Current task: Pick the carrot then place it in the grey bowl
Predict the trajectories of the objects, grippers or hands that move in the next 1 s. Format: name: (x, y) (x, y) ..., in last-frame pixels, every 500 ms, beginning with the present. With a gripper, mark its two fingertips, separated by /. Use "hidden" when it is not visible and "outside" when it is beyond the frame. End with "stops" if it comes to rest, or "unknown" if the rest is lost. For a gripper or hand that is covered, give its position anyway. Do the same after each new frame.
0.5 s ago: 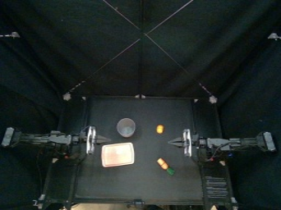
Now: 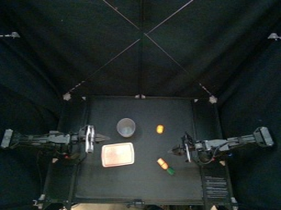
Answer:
right gripper: (167, 151)/(167, 152) (169, 158)/(171, 162) (164, 165)/(169, 169)

